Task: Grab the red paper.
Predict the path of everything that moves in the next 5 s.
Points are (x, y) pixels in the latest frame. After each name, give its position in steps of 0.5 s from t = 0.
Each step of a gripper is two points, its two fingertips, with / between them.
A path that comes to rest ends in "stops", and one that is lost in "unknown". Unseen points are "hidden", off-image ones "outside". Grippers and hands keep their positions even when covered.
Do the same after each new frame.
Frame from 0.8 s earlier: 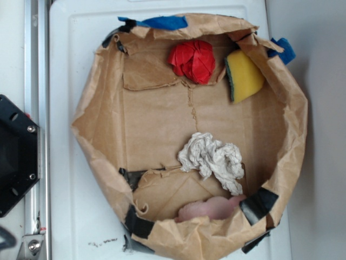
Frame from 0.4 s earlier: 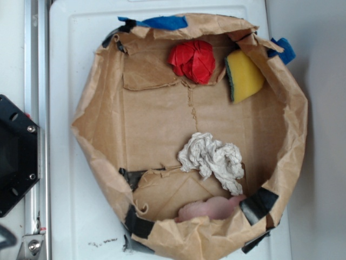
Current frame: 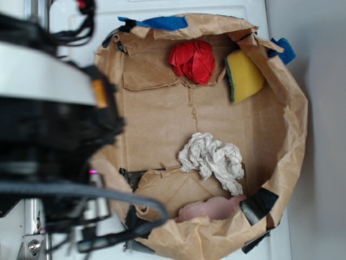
black robot gripper: (76, 160)/(65, 111) (121, 136)/(100, 94) (162, 113)/(135, 76) (194, 92)/(169, 56) (203, 84)/(178, 49) (205, 80)/(179, 46) (201, 81)/(177, 46) (203, 81)/(181, 45) (208, 80)/(188, 43) (211, 77)/(193, 42) (214, 73)/(196, 41)

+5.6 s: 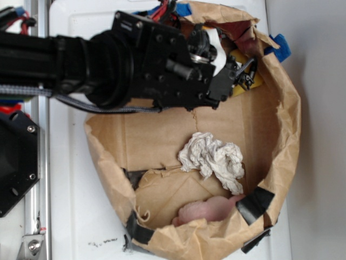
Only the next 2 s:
crumpled red paper ball: hidden hidden (211, 53) (208, 56) (201, 63)
black robot gripper: (218, 68)/(201, 41) (218, 65)/(204, 43) (217, 64)/(205, 45) (212, 67)/(200, 48) (203, 75)/(190, 56)

